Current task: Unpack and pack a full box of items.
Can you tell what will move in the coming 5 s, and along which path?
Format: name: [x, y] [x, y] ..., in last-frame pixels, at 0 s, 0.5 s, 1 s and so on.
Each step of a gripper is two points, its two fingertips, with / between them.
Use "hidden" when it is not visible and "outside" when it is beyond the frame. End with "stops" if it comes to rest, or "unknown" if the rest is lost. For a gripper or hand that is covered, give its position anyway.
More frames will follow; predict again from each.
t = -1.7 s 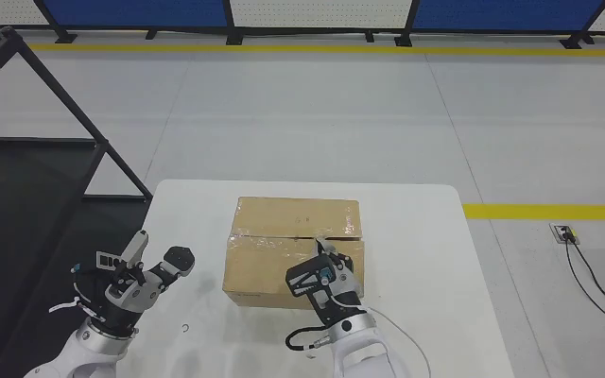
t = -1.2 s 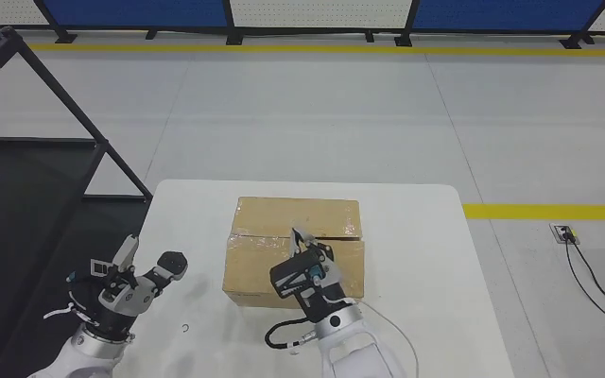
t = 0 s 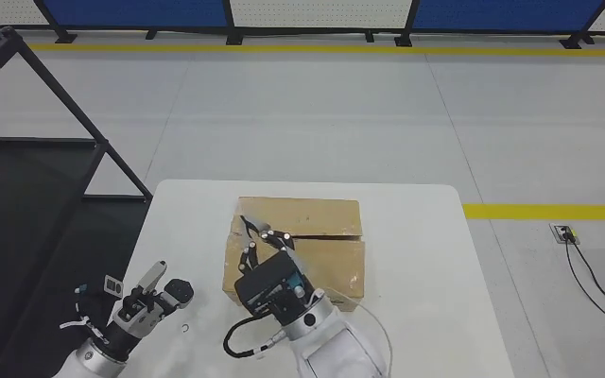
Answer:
brown cardboard box: [294, 253] [296, 257] [298, 261] [300, 264] stops
clear tape strip: [238, 232] [237, 234] [235, 236] [234, 238] [234, 240] [231, 242] [228, 243] stops
robot's left gripper: [187, 285]/[159, 262] [187, 285]/[159, 262] [201, 300]/[184, 282] [221, 299]/[203, 281] [242, 298]/[229, 275] [243, 299]/[231, 275] [241, 294]/[224, 274] [240, 277]/[227, 262] [244, 280]/[244, 279] [254, 292]/[253, 292] [257, 291]/[257, 291]
robot's right gripper: [240, 216]/[241, 216] [218, 214]/[219, 213] [227, 209]/[227, 208] [238, 213]/[239, 213] [240, 218]/[240, 217] [225, 220]/[226, 220] [216, 224]/[217, 223] [219, 223]/[220, 222] [223, 221]/[223, 220] [220, 218]/[221, 218] [217, 218]/[218, 217]

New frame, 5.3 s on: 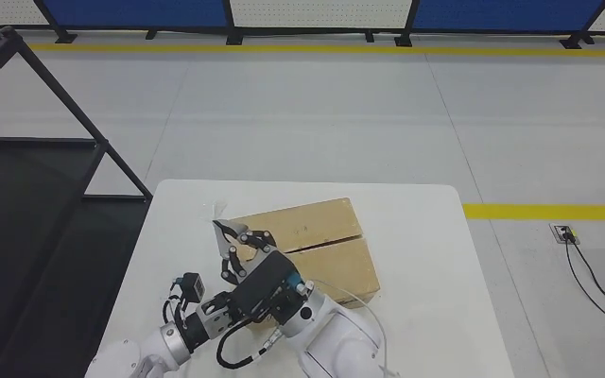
clear tape strip: [225, 241] [217, 246] [209, 252] [201, 257] [215, 253] [228, 249] [237, 247] [246, 245] [256, 243] [266, 245] [275, 247]
robot's left gripper: [257, 288]/[257, 287] [260, 292]/[260, 292] [261, 293]/[261, 293] [262, 295]/[262, 294] [262, 296]/[262, 296] [264, 296]/[264, 296] [263, 298]/[263, 298] [235, 282]/[234, 282] [208, 259]/[208, 259] [214, 257]/[214, 257] [230, 257]/[230, 257]
robot's right gripper: [212, 222]/[213, 221] [207, 228]/[208, 227] [195, 237]/[196, 236] [180, 249]/[181, 248] [192, 237]/[192, 237] [221, 235]/[221, 234] [227, 233]/[227, 233] [243, 225]/[244, 224] [268, 222]/[268, 222] [291, 218]/[292, 218] [307, 222]/[307, 222]

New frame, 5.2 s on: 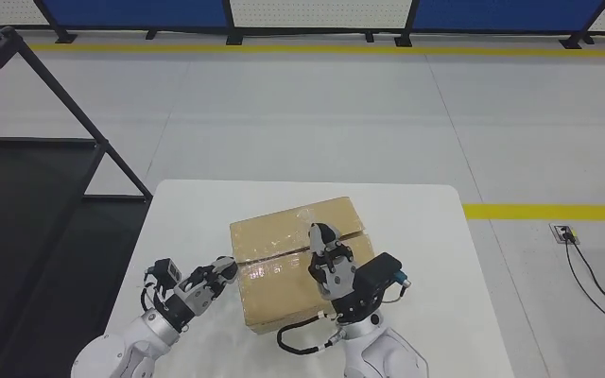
clear tape strip: [279, 248] [284, 247] [288, 245] [290, 243] [280, 239] [267, 236] [261, 235] [265, 236] [272, 236] [278, 236] [284, 236]
robot's left gripper: [233, 258]/[233, 257] [235, 259]/[235, 259] [238, 261]/[238, 260] [236, 258]/[236, 258] [234, 258]/[234, 258] [243, 278]/[243, 277] [250, 282]/[250, 282] [250, 284]/[250, 284] [250, 286]/[249, 286] [254, 292]/[254, 292] [235, 272]/[235, 271]
robot's right gripper: [312, 223]/[312, 223] [322, 216]/[322, 216] [336, 218]/[337, 218] [338, 211]/[339, 211] [317, 208]/[318, 208] [290, 208]/[291, 207] [276, 210]/[277, 209] [267, 218]/[268, 218] [282, 211]/[283, 211] [311, 205]/[311, 205] [322, 201]/[322, 201]

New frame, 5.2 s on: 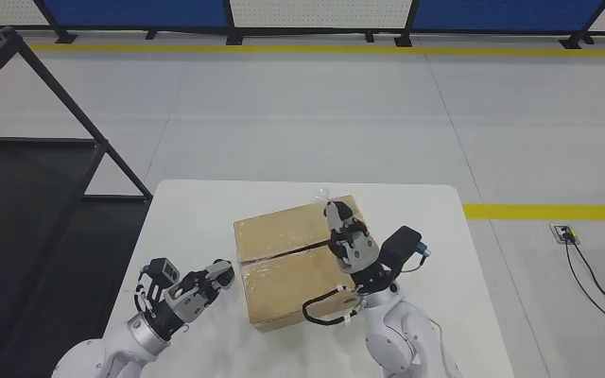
clear tape strip: [286, 235] [290, 239] [294, 240] [297, 242] [300, 243] [303, 244] [304, 245] stops
robot's left gripper: [231, 261]/[231, 261] [239, 249]/[239, 248] [247, 254]/[246, 253] [247, 255]/[247, 254] [249, 256]/[249, 256] [249, 258]/[249, 258] stops
robot's right gripper: [328, 202]/[328, 201] [335, 207]/[335, 207] [339, 206]/[339, 206] [346, 211]/[346, 211] [350, 215]/[350, 215] [355, 221]/[355, 221] [362, 225]/[362, 225] [358, 227]/[371, 226] [363, 225]/[374, 224] [368, 227]/[378, 227] [374, 230]/[383, 231]

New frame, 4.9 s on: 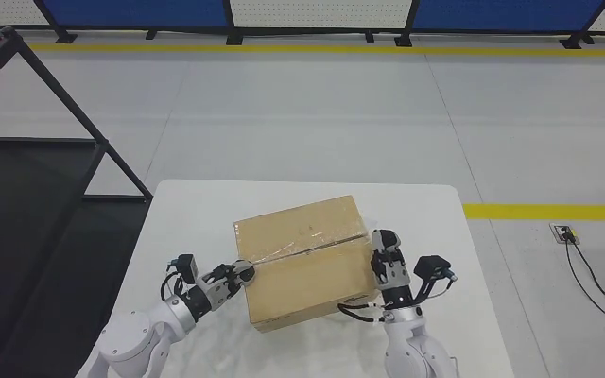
robot's right gripper: [372, 230]/[381, 230] [367, 232]/[395, 228] [301, 253]/[355, 222] [321, 221]/[324, 220] [342, 214]/[343, 214] [354, 220]/[354, 220] [358, 219]/[359, 219] [364, 220]/[365, 220] [354, 228]/[354, 228] stops

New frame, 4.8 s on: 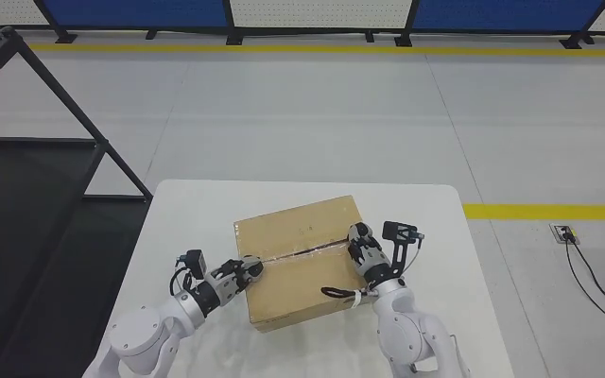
robot's left gripper: [259, 258]/[259, 257] [258, 257]/[258, 257] [244, 250]/[244, 250] [218, 245]/[218, 245] [217, 246]/[216, 245] [200, 241]/[200, 240] [202, 256]/[175, 228] [201, 259]/[169, 229] [202, 260]/[172, 229] [205, 259]/[176, 228] [206, 258]/[177, 227]
robot's right gripper: [350, 225]/[350, 225] [353, 228]/[353, 228] [346, 227]/[347, 227] [332, 220]/[333, 220] [314, 227]/[314, 227] [286, 236]/[286, 236] [266, 247]/[266, 247] [255, 256]/[256, 256] [264, 254]/[265, 254] [283, 249]/[284, 249] [305, 240]/[306, 240]

